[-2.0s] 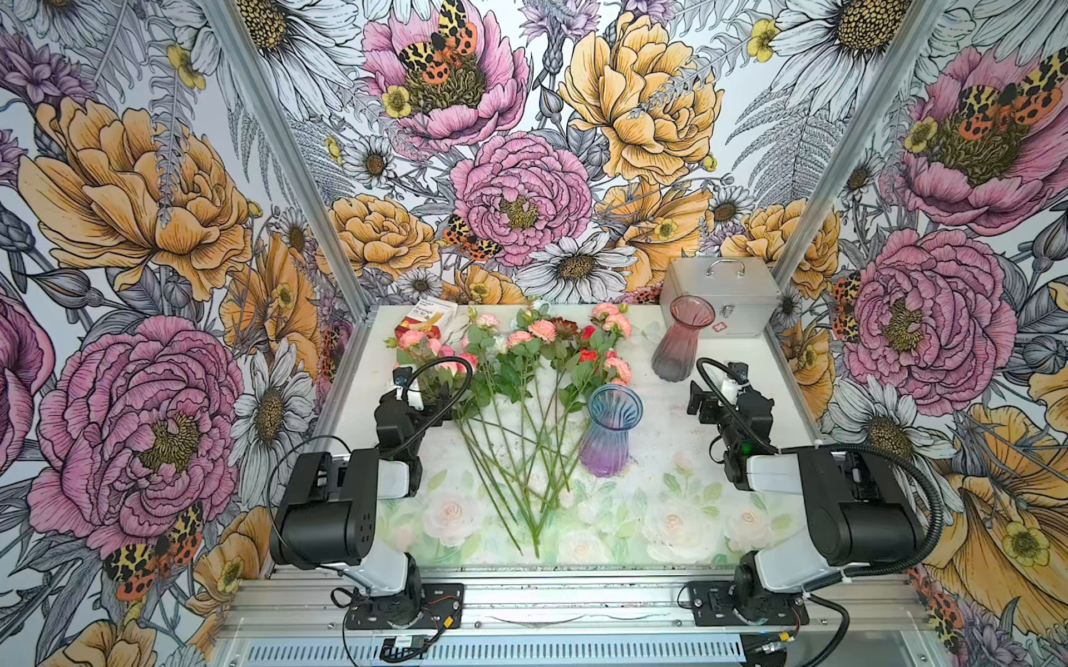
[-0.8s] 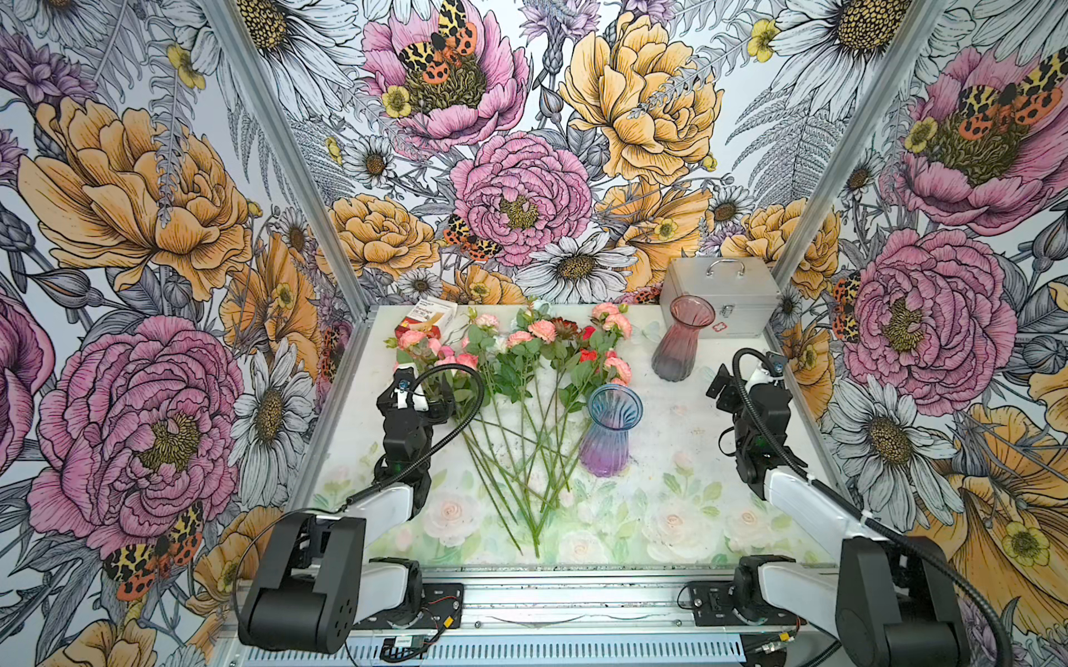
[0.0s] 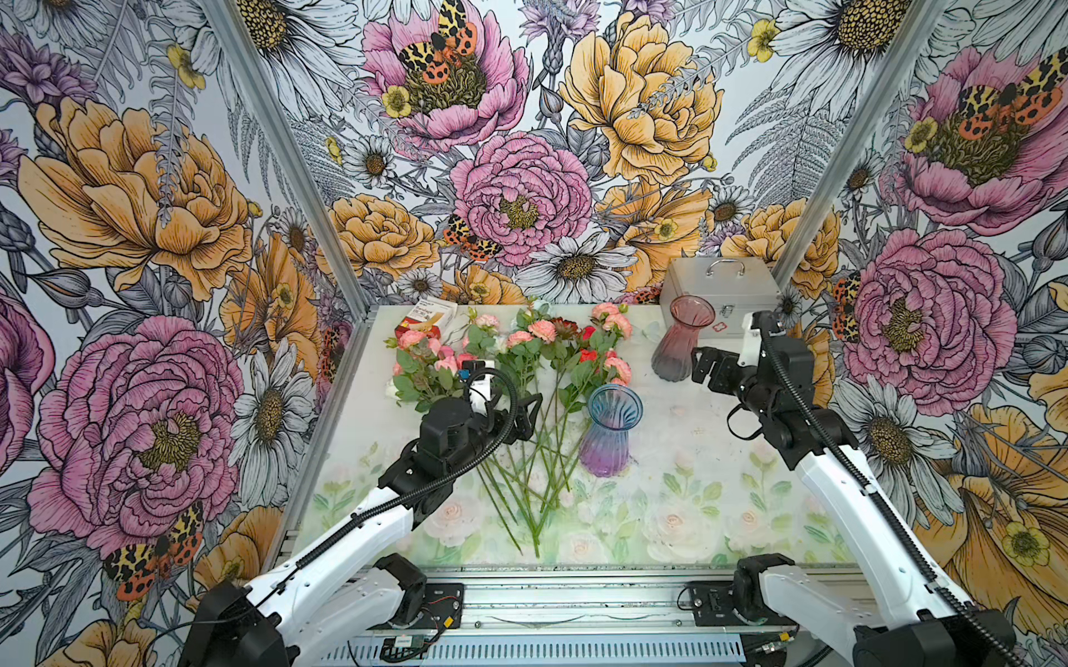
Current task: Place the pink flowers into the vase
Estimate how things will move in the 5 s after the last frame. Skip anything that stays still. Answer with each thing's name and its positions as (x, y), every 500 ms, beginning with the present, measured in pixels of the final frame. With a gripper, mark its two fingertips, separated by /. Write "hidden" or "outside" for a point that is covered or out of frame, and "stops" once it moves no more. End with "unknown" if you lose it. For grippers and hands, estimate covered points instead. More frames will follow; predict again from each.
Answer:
blue and purple glass vase: (609, 430) (609, 430) (609, 430) (613, 426) (615, 421) (637, 410) (647, 403) stops
robot's left gripper: (502, 391)/(540, 398) (526, 439)/(562, 452) (576, 463)/(607, 483) (591, 453)/(620, 469) (593, 449)/(622, 465) (596, 426)/(626, 443) (553, 387)/(589, 404) (517, 388)/(555, 393) (503, 388)/(541, 388) (493, 383)/(532, 378) (451, 386)/(485, 368)
robot's right gripper: (692, 351)/(737, 360) (637, 386)/(669, 381) (622, 402)/(649, 395) (620, 404)/(631, 401) (625, 401)/(631, 399) (658, 392)/(664, 392) (666, 385)/(673, 386) (663, 382)/(684, 384) (655, 369)/(687, 372) (663, 345)/(707, 348) (606, 297)/(651, 290)

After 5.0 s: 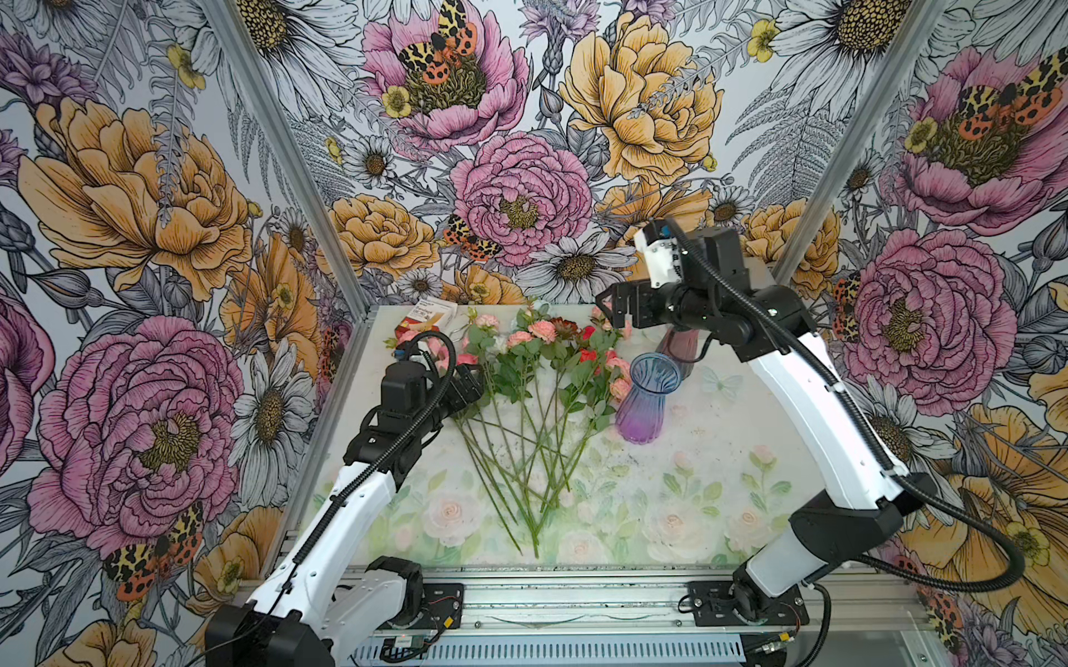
pink flower stem with green bud: (591, 360) (591, 360) (591, 360) (591, 360) (591, 360) (589, 360) (584, 358) (576, 351) (565, 330) (575, 283) (584, 266)
robot's left gripper: (448, 388)/(482, 369) (440, 405)/(472, 384) (497, 443)/(532, 437) (521, 432)/(557, 435) (547, 409)/(573, 417) (553, 409)/(569, 416) (560, 415)/(561, 415) (553, 398)/(554, 398) (543, 387)/(545, 388) (546, 357)/(548, 358) (555, 362)/(557, 363)
robot's right gripper: (597, 301)/(641, 293) (528, 380)/(568, 370) (536, 379)/(577, 373) (564, 330)/(606, 329) (617, 304)/(661, 308) (644, 311)/(687, 320) (641, 319)/(682, 328) (636, 329)/(676, 338) (637, 327)/(676, 336) (602, 304)/(633, 306) (579, 311)/(609, 311)

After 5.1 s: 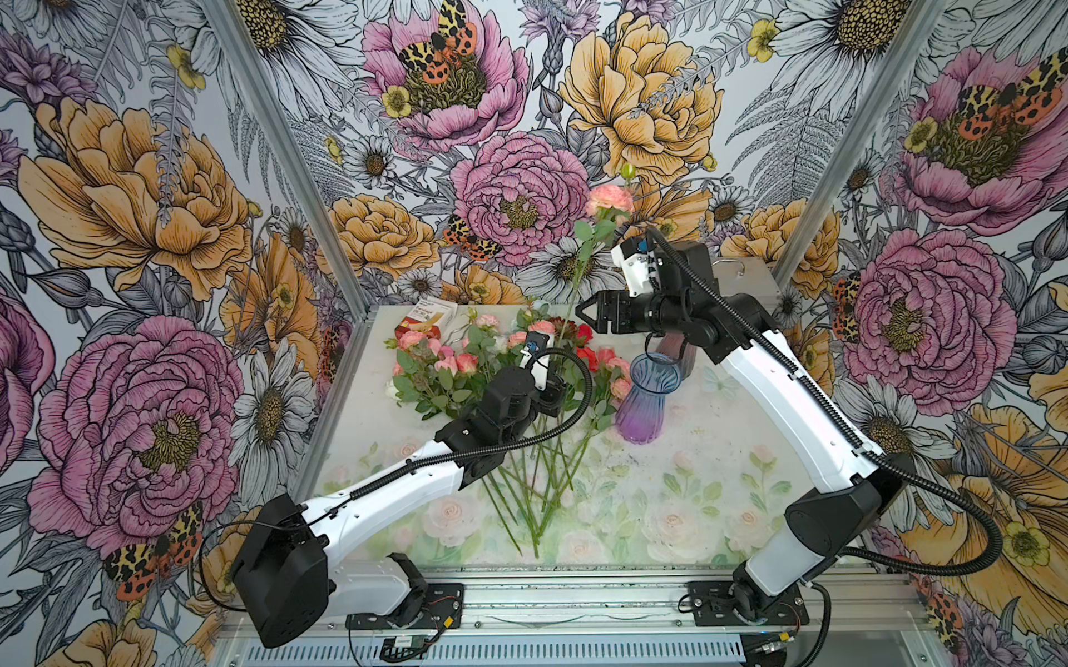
pink flower stem with green bud: (586, 267) (601, 267) (602, 244) (622, 217) (759, 125) (726, 200) (708, 237) (687, 267) (655, 267) stops
robot's left gripper: (555, 363)/(557, 364) (565, 367)/(567, 368) (563, 371)/(567, 372) (532, 357)/(579, 374) (521, 361)/(567, 378) (518, 360)/(565, 376) (513, 364)/(561, 378) (509, 376)/(555, 384) (542, 418)/(583, 433) (571, 439)/(602, 452) (565, 441)/(589, 452)
robot's right gripper: (577, 311)/(607, 310) (565, 296)/(587, 296) (572, 294)/(574, 294) (614, 268)/(616, 268) (716, 205)/(720, 205) (698, 269)/(701, 269) (678, 312)/(680, 312) (661, 323)/(677, 323) (643, 321)/(689, 319) (661, 291)/(709, 291) (662, 294)/(710, 295)

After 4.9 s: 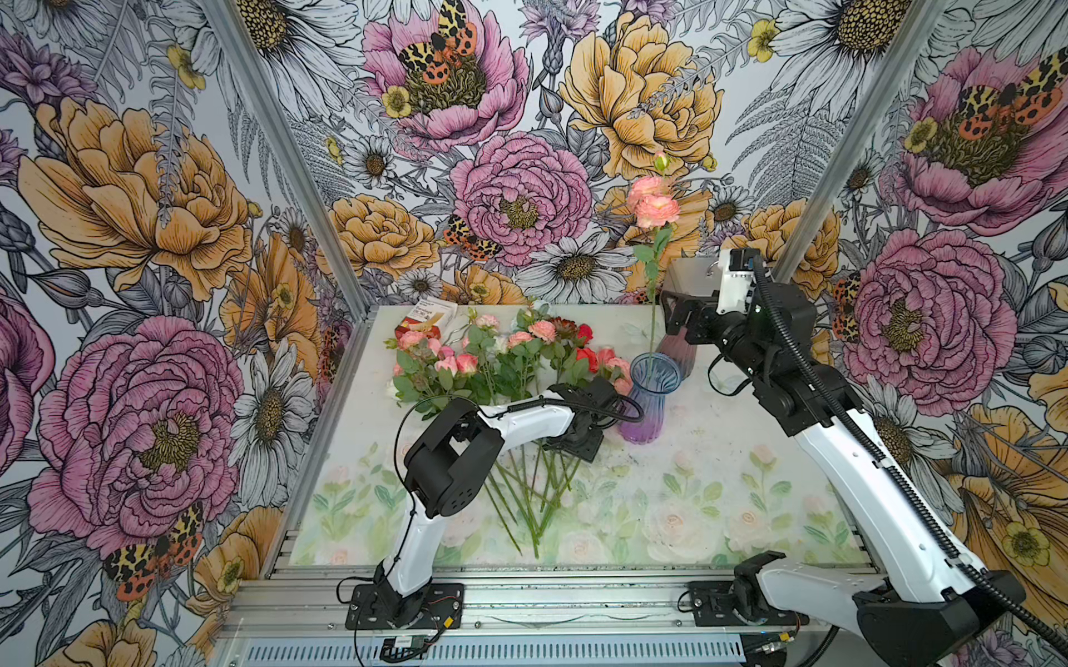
pink flower stem with two blooms: (594, 414) (594, 414) (594, 413) (592, 410) (592, 410) (584, 399) (551, 330) (554, 307) (565, 300) (572, 295) (583, 287)
robot's left gripper: (565, 442)/(590, 453) (572, 441)/(591, 450) (576, 438)/(592, 445) (576, 436)/(587, 441) (581, 437)/(588, 440) (580, 421)/(583, 422) (547, 364)/(550, 365) (550, 354)/(554, 355) (564, 352)/(567, 353) (574, 348)/(577, 349) (579, 346)/(582, 347)
robot's right gripper: (663, 294)/(711, 294) (651, 300)/(696, 298) (629, 331)/(666, 323) (631, 360)/(669, 353) (633, 359)/(672, 351) (633, 356)/(672, 349) (621, 331)/(659, 324) (571, 334)/(599, 326) (559, 336)/(582, 328) (565, 330)/(579, 326) (567, 328)/(571, 326)

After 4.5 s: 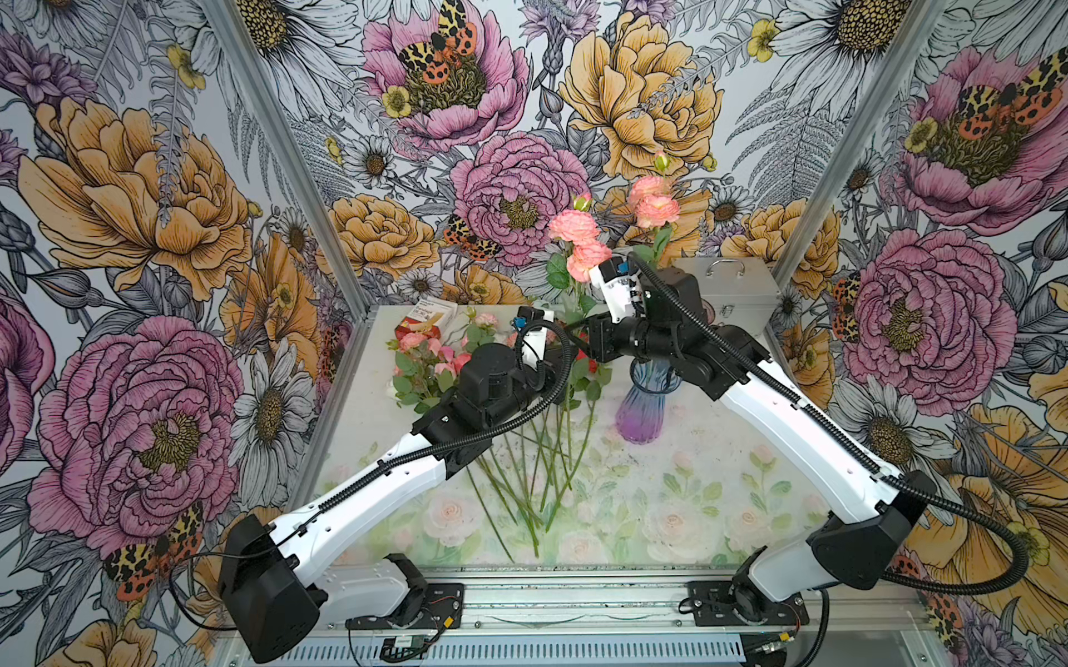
pink flower stem with two blooms: (572, 295) (583, 287) (595, 278) (650, 253) (688, 251) (691, 282) (681, 301) (673, 317) stops
robot's left gripper: (574, 348)/(577, 349) (579, 346)/(582, 347) (557, 342)/(597, 357) (542, 358)/(581, 375) (544, 360)/(583, 377) (528, 359)/(568, 369) (516, 378)/(558, 381) (534, 385)/(576, 389) (562, 437)/(596, 449) (566, 446)/(593, 457) (576, 447)/(590, 453)
robot's right gripper: (565, 330)/(579, 326) (567, 328)/(571, 326) (579, 318)/(581, 317) (647, 268)/(650, 267) (695, 250)/(698, 249) (672, 320)/(675, 320) (661, 336)/(679, 334) (651, 331)/(694, 328) (674, 301)/(722, 298) (664, 312)/(710, 305) (644, 331)/(683, 317)

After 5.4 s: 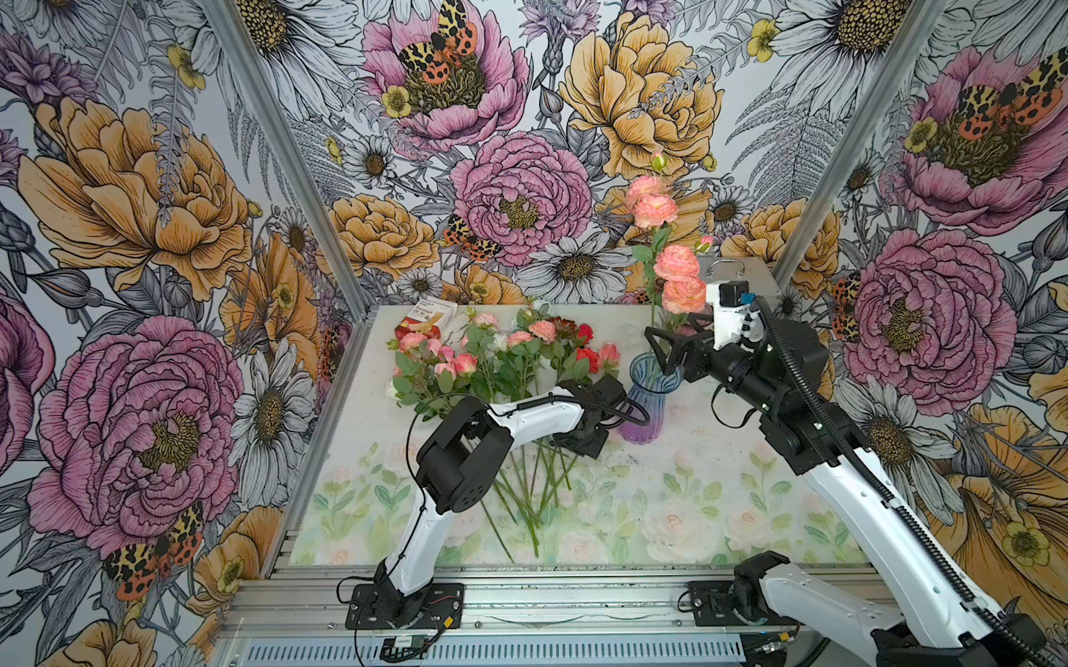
single pink rose: (587, 410) (581, 405) (547, 337) (556, 312) (568, 301) (575, 297) (584, 280) (645, 230) (696, 215) (678, 261) (662, 297)
robot's left gripper: (581, 450)/(583, 451) (572, 443)/(573, 443) (551, 376)/(552, 376) (556, 373)/(557, 374) (569, 374)/(570, 374) (572, 372)/(573, 373) (555, 369)/(595, 386) (544, 376)/(589, 394) stops
robot's right gripper: (647, 330)/(687, 317) (646, 330)/(686, 318) (637, 325)/(677, 316) (605, 336)/(639, 325) (575, 330)/(602, 319) (562, 328)/(578, 321) (567, 321)/(569, 320) (643, 265)/(645, 264) (693, 243)/(696, 243) (660, 317)/(663, 317) (656, 330)/(661, 329)

